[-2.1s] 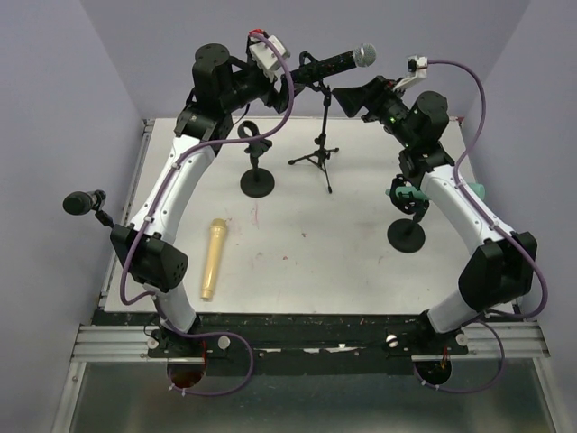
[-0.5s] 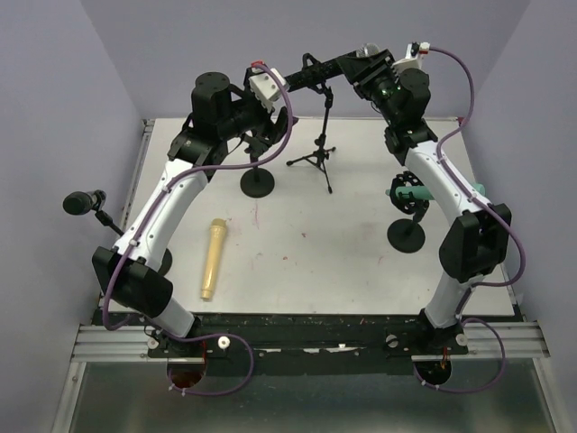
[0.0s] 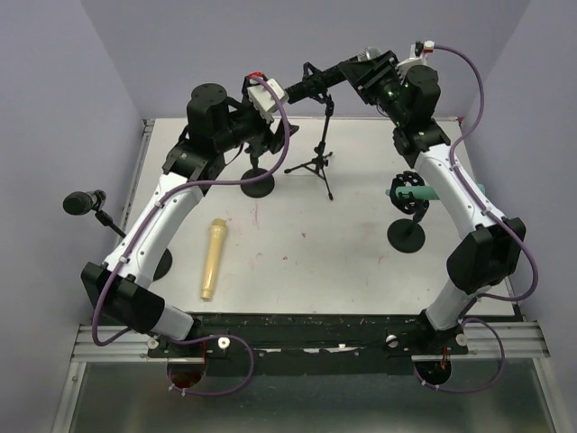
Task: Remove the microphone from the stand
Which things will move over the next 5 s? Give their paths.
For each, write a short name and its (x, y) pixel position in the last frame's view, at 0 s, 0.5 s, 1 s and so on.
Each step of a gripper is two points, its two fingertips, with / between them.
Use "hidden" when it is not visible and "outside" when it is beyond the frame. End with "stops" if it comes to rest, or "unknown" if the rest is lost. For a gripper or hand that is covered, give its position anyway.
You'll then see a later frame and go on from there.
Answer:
black microphone with silver head: (331, 77) (319, 91) (318, 102) (317, 99) (315, 95) (330, 85) (365, 68) (381, 64) (365, 72) (367, 70) (385, 64)
black tripod stand with shock mount: (320, 132) (312, 152) (310, 158) (309, 158) (308, 156) (311, 152) (331, 140) (359, 133) (343, 141) (344, 140) (353, 138)
robot's left gripper: (278, 100)/(298, 126) (275, 102)/(296, 130) (282, 105)/(302, 135) (301, 74)/(318, 100) (301, 94)/(314, 118) (297, 96)/(306, 113) (296, 100)/(303, 115) (298, 93)/(311, 117) (311, 90)/(326, 125) (345, 65)/(359, 97) (339, 84)/(348, 109)
robot's right gripper: (340, 64)/(345, 73) (324, 79)/(330, 86) (322, 96)/(328, 103) (317, 90)/(324, 96) (315, 86)/(322, 91) (322, 80)/(329, 85) (381, 51)/(387, 58) (388, 48)/(393, 55) (365, 61)/(370, 68) (359, 63)/(364, 69) (386, 54)/(391, 61)

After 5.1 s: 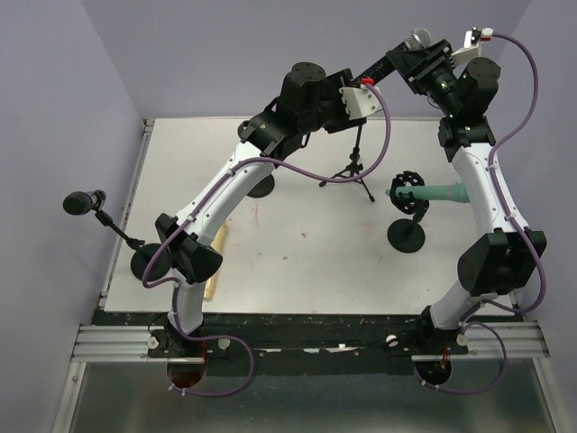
black microphone with silver head: (388, 63) (413, 50) (415, 53) (384, 82) (352, 103) (346, 104) (344, 102) (310, 107) (234, 169) (196, 227) (190, 242)
robot's left gripper: (341, 84)/(349, 108) (341, 84)/(348, 106) (346, 78)/(361, 118) (347, 104)/(361, 140) (336, 116)/(352, 143) (337, 114)/(354, 136) (347, 113)/(358, 127) (330, 118)/(336, 125) (221, 191)/(231, 199) (189, 239)/(200, 242) (185, 251)/(196, 252)
robot's right gripper: (391, 52)/(396, 59) (427, 36)/(431, 44) (415, 42)/(421, 39) (364, 86)/(366, 74) (341, 97)/(342, 85) (338, 96)/(339, 86) (336, 92)/(337, 84) (331, 109)/(334, 89) (337, 151)/(342, 125) (336, 158)/(341, 133) (338, 163)/(344, 136)

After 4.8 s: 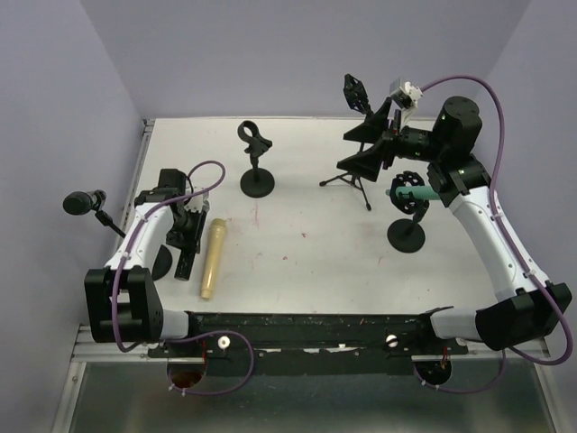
black microphone with silver head: (191, 239) (189, 248) (190, 251) stops
black tripod stand with shock mount: (357, 142) (357, 142) (357, 142) (357, 142) (357, 142) (357, 142) (357, 142) (357, 142) (356, 142) (342, 149) (300, 176)
robot's left gripper: (187, 249)/(198, 250) (187, 259)/(198, 259) (185, 261)/(199, 261) (182, 261)/(202, 261) (179, 250)/(199, 250) (186, 210)/(204, 212) (216, 190)/(232, 198) (232, 186)/(246, 196) (234, 178)/(248, 187) (242, 172)/(255, 186) (272, 192)/(283, 212)
robot's right gripper: (338, 163)/(343, 137) (338, 164)/(344, 137) (341, 166)/(347, 138) (341, 167)/(347, 138) (341, 165)/(348, 137) (368, 84)/(393, 61) (395, 125)/(415, 105) (373, 127)/(385, 105) (359, 120)/(363, 109) (342, 124)/(347, 115) (302, 152)/(312, 144)

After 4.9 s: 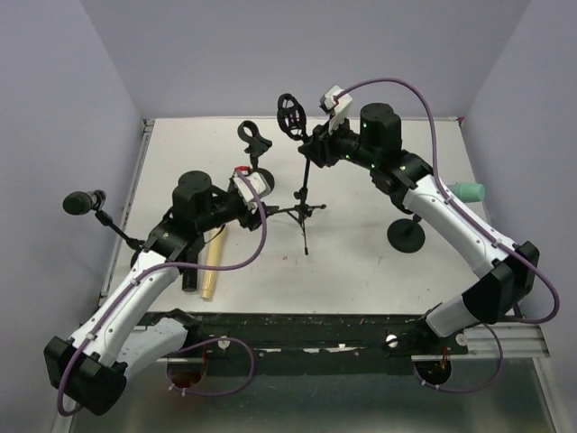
black tripod stand with shock mount: (300, 174) (299, 182) (298, 187) (297, 190) (297, 192) (297, 196) (299, 195) (301, 197) (299, 196) (297, 192) (297, 192)
robot's left gripper: (266, 185)/(278, 205) (280, 203)/(288, 223) (291, 210)/(296, 225) (293, 205)/(298, 220) (294, 206)/(298, 216) (294, 212)/(296, 217) (299, 212)/(301, 213) (276, 209)/(284, 218) (281, 193)/(288, 211) (282, 195)/(286, 214) (290, 208)/(292, 223)
robot's right gripper: (301, 146)/(310, 138) (302, 162)/(313, 156) (301, 158)/(313, 153) (298, 160)/(310, 155) (296, 164)/(307, 158) (297, 167)/(309, 160) (303, 174)/(313, 166) (308, 183)/(318, 174) (297, 172)/(308, 164) stops

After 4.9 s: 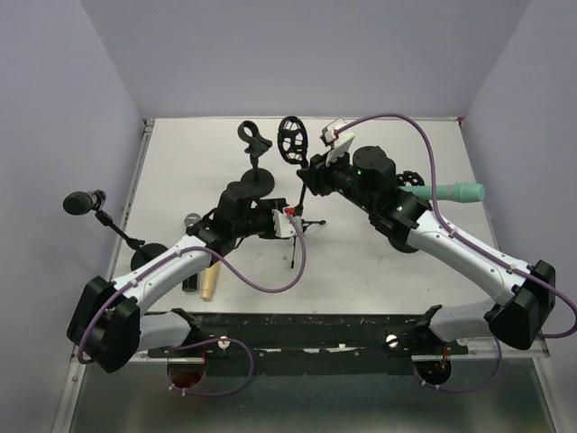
robot's left gripper: (290, 207)/(291, 223) (293, 208)/(294, 214) (291, 207)/(293, 210) (284, 202)/(290, 207) (285, 212)/(288, 230) (292, 209)/(294, 227) (291, 219)/(292, 234) (285, 208)/(290, 227) (294, 207)/(298, 226) (285, 221)/(288, 239) (278, 214)/(285, 231)

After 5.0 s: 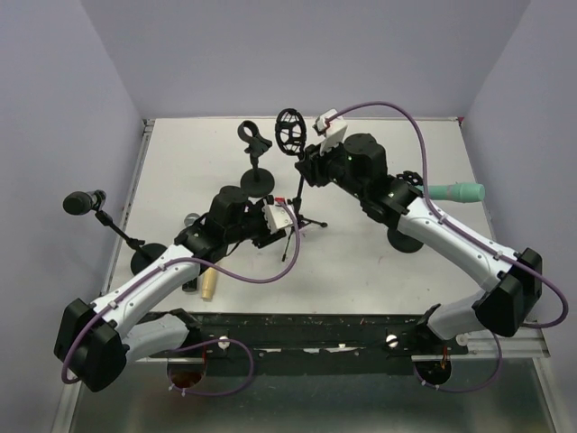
black tripod stand with shock mount: (297, 185) (316, 139) (310, 134) stops
all-black microphone: (84, 202) (84, 202) (84, 202) (84, 202) (84, 202) (84, 202) (84, 202) (84, 202) (84, 202) (92, 194) (104, 171)
black round-base microphone stand: (133, 240) (133, 240) (133, 240) (133, 240) (133, 240) (133, 240) (133, 240) (133, 240) (133, 240) (134, 236) (136, 220)
robot's left gripper: (278, 213)/(285, 231) (273, 217)/(280, 234) (270, 218)/(278, 236) (266, 216)/(279, 241) (191, 154)/(226, 182) (110, 192)/(154, 202) (112, 236)/(147, 233) (98, 229)/(128, 217) (89, 216)/(114, 204) (99, 203)/(106, 200) (111, 183)/(118, 181)
robot's right gripper: (299, 161)/(310, 154) (318, 120)/(329, 115) (307, 110)/(318, 105) (315, 147)/(342, 131) (312, 180)/(334, 162) (296, 173)/(315, 158) (286, 163)/(304, 150) (277, 168)/(294, 152) (278, 171)/(296, 155) (282, 178)/(301, 163) (282, 177)/(301, 162)

